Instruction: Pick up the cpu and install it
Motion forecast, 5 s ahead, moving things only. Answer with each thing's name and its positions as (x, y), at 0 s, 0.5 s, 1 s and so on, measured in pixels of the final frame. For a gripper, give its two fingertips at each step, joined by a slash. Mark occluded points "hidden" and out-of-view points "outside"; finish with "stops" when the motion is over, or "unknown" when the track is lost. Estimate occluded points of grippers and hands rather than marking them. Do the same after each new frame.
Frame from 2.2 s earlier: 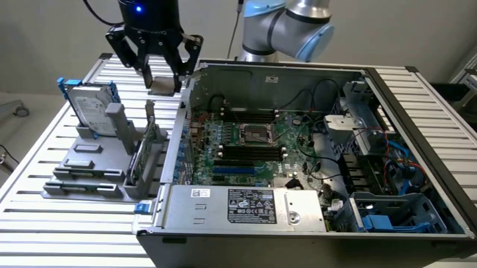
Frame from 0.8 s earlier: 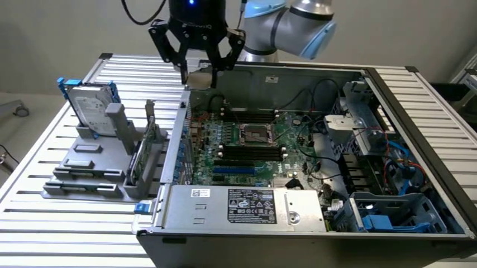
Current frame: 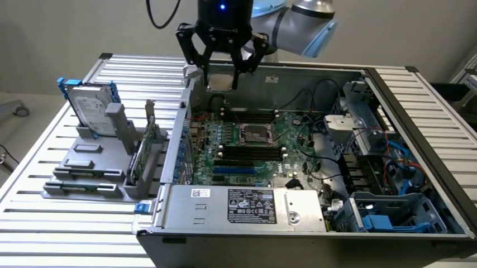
silver square CPU: (220, 83) (233, 84) (244, 85) (255, 87) (263, 88) (263, 89) stops
gripper: (234, 86)/(209, 84) (246, 88)/(222, 85) (257, 89)/(234, 86) (268, 90)/(245, 88) (275, 91)/(253, 88) (274, 90)/(253, 87) (274, 91)/(253, 89) (274, 93)/(253, 91) stops

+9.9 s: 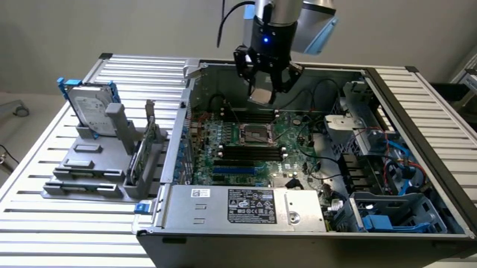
silver square CPU: (260, 97) (260, 98) (260, 99) (260, 100) (260, 101) (260, 102) (260, 103) (261, 104) (261, 105) stops
gripper: (271, 101)/(252, 94) (270, 102)/(252, 95) (270, 104)/(253, 96) (270, 106)/(254, 97) (270, 108)/(255, 98) (269, 108)/(256, 97) (269, 109)/(257, 97) (269, 110)/(258, 98) (268, 112)/(259, 99) (267, 114)/(260, 101) (266, 116)/(260, 103)

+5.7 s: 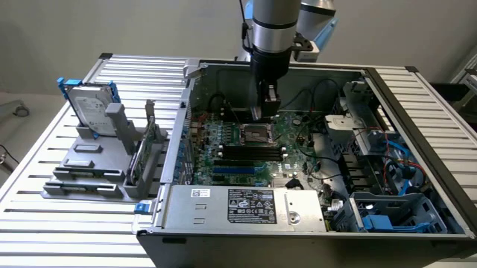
silver square CPU: (262, 111) (260, 114) (258, 117) (256, 120) (256, 123) (256, 124) (256, 125) (256, 126) stops
gripper: (265, 120)/(261, 107) (263, 123)/(261, 110) (260, 126)/(258, 113) (257, 129)/(256, 115) (257, 131)/(256, 118) (257, 132)/(256, 119) (257, 133)/(256, 119) (256, 135)/(256, 121) stops

